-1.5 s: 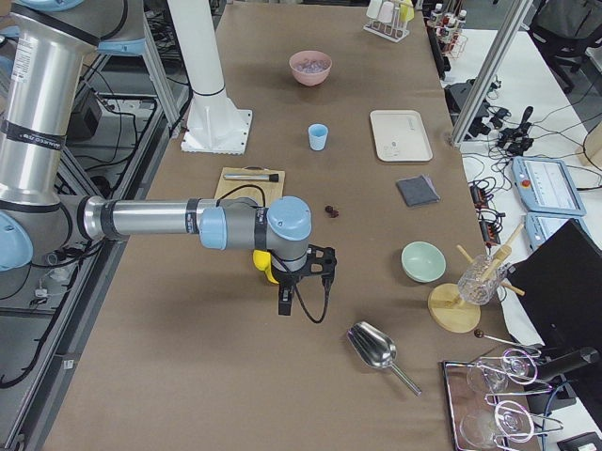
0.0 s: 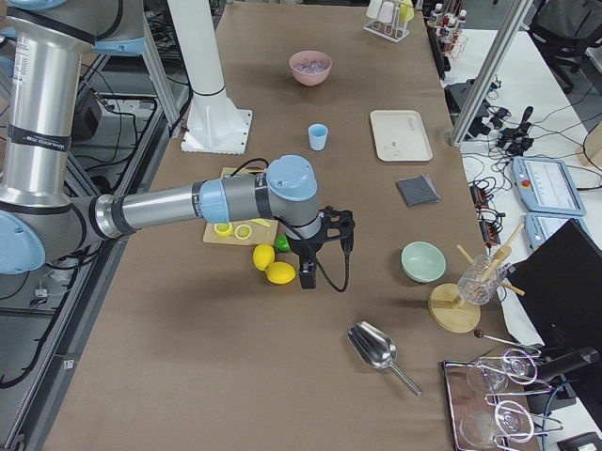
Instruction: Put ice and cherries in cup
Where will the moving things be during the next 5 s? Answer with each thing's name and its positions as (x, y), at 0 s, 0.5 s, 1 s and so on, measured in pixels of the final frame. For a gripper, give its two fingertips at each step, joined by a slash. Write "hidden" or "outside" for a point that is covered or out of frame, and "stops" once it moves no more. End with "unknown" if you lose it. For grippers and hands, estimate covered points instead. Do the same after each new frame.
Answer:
robot's left gripper: outside outside outside outside outside/(326, 3) (329, 14)/(326, 21) (322, 28)/(320, 36) (309, 49)/(307, 56) (302, 57)/(299, 65) (301, 61)/(298, 69) (302, 64)/(299, 73)
robot's right gripper: (312, 254)/(311, 286) (314, 251)/(314, 284) (316, 240)/(317, 273) (323, 212)/(324, 243) (324, 200)/(326, 230) stops

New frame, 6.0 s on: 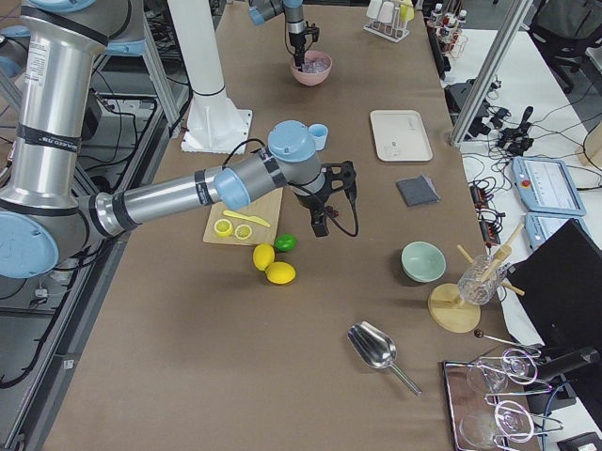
clear ice cube: (300, 69) (300, 69) (300, 69) (299, 65) (304, 61) (315, 66) (325, 80) (323, 99) (320, 118) hidden hidden
robot's left gripper: (301, 66)/(298, 73) (300, 68)/(298, 73) (300, 68)/(298, 73) (299, 67)/(297, 71) (301, 57)/(300, 60) (313, 62)/(312, 63) (323, 78)/(324, 78) (320, 99)/(320, 100) (319, 117)/(319, 119) (316, 123)/(316, 125) (314, 118)/(314, 120)
robot's right gripper: (322, 202)/(325, 232) (322, 203)/(325, 232) (322, 203)/(325, 232) (322, 203)/(325, 232) (322, 203)/(325, 232) (322, 203)/(325, 232) (322, 203)/(325, 233) (322, 208)/(325, 238) (323, 215)/(325, 245) (322, 219)/(323, 249) (321, 220)/(322, 250)

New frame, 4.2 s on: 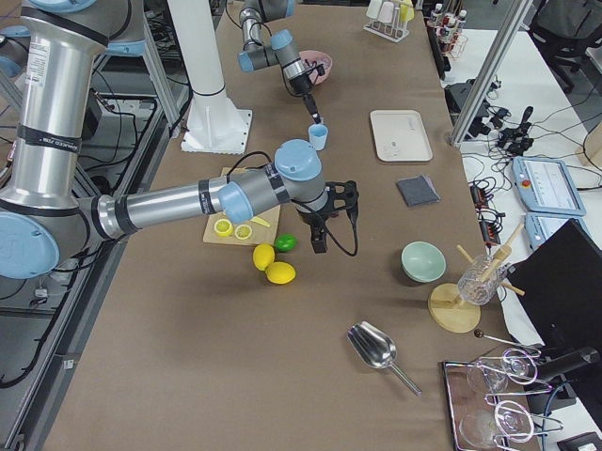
robot's left gripper: (319, 121)/(318, 122) (316, 121)/(315, 123) (314, 116)/(313, 119) (313, 112)/(312, 115) (311, 92)/(308, 98) (319, 69)/(313, 77) (321, 58)/(313, 66) (325, 63)/(320, 68) stops

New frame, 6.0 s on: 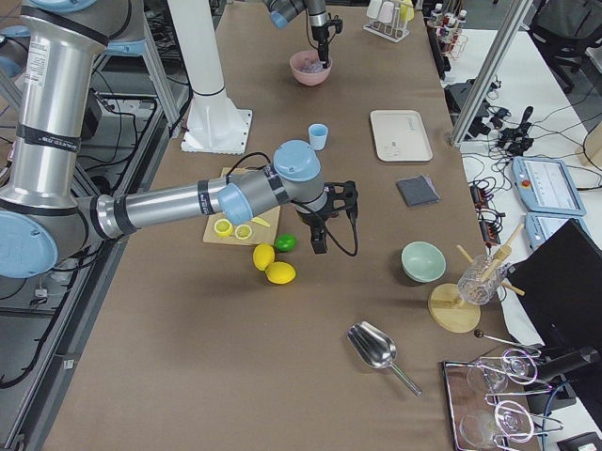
clear ice cube: (324, 67) (324, 67) (324, 67) (324, 67) (325, 68) (325, 72) (324, 78) (323, 89) (321, 111) hidden hidden
robot's left gripper: (325, 65)/(323, 69) (325, 65)/(323, 69) (325, 66)/(323, 69) (325, 66)/(323, 69) (325, 67)/(323, 69) (323, 60)/(321, 62) (324, 65)/(324, 66) (320, 90)/(320, 91) (317, 111)/(318, 112) (318, 118)/(318, 119) (314, 110)/(315, 114)

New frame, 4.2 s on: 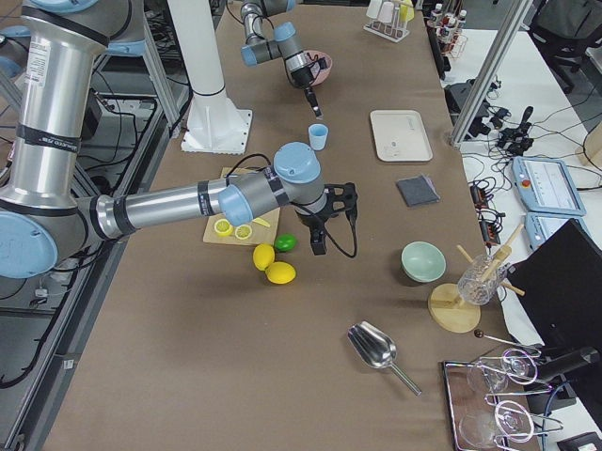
robot's left gripper: (318, 115)/(318, 116) (317, 117)/(318, 119) (311, 100)/(310, 105) (319, 57)/(315, 64) (333, 12)/(325, 21) outside outside outside outside stops
robot's right gripper: (321, 219)/(323, 249) (322, 220)/(323, 250) (323, 218)/(325, 247) (336, 195)/(335, 222) (340, 170)/(338, 193) (331, 161)/(329, 180) (322, 172)/(322, 188) (323, 179)/(329, 193) (330, 182)/(341, 195) (335, 192)/(345, 201) (335, 197)/(344, 205)

